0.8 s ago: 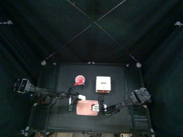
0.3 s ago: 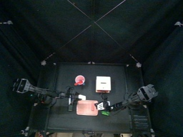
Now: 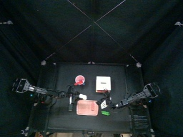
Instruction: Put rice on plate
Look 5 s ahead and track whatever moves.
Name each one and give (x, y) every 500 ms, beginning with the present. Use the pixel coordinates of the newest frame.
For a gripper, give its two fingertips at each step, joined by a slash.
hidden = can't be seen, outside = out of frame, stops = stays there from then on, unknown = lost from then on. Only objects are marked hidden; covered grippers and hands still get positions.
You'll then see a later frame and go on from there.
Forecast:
white rice block: (83, 97) (83, 97) (82, 94) (81, 90) (82, 93) (82, 98) (81, 104) (81, 107) stops
robot's left gripper: (82, 94)/(82, 99) (84, 95)/(84, 100) (83, 91)/(83, 97) (80, 85)/(81, 90) (80, 92)/(83, 96) (80, 98)/(84, 101) (80, 103)/(85, 105) (80, 105)/(85, 107) stops
robot's right gripper: (96, 103)/(99, 100) (101, 95)/(104, 91) (103, 93)/(105, 89) (103, 91)/(106, 87) (106, 89)/(109, 86) stops

